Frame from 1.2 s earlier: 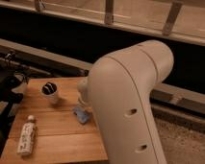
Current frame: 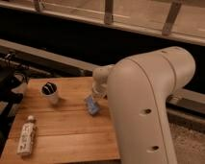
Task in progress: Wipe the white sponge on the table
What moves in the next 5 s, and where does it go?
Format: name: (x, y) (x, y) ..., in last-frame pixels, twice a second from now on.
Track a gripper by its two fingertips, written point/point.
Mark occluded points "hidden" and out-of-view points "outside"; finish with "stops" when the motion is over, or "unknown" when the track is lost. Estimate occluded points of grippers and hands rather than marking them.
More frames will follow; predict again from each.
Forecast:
robot's right gripper: (93, 101)/(96, 100) (89, 103)/(90, 103) (89, 104)/(90, 104) (85, 106)/(86, 105) (84, 107)/(86, 107) (88, 103)/(89, 103) (97, 99)/(100, 99) (89, 102)/(98, 100) (92, 102)/(93, 101) (91, 102)/(92, 102) (95, 102)/(96, 102)

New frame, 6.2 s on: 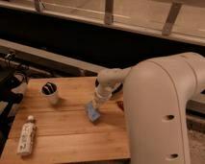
light blue sponge: (93, 112) (91, 111) (88, 113) (85, 112) (82, 112) (79, 112) (80, 113) (82, 113) (83, 114) (85, 114) (87, 113)
robot's right gripper: (95, 107)/(96, 106) (93, 106)/(94, 106) (90, 108)/(91, 107) (87, 118)/(88, 118) (83, 114)/(84, 113) (80, 107)/(81, 106) (84, 109)/(85, 108) (83, 109)/(85, 108) (85, 109)/(88, 108) (87, 109)/(88, 108) (88, 109)/(90, 109)

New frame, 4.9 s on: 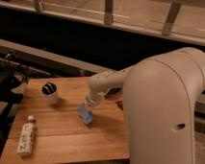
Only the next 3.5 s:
light blue sponge: (86, 114) (90, 108) (92, 102) (91, 101) (91, 104) (93, 105) (96, 105) (96, 105)
robot's right gripper: (88, 109)/(89, 109) (89, 107)/(91, 106) (98, 97)/(99, 97) (91, 99)/(97, 97) (89, 101)/(98, 98) (89, 102)/(97, 99) (90, 102)/(97, 100) (87, 104)/(92, 102)

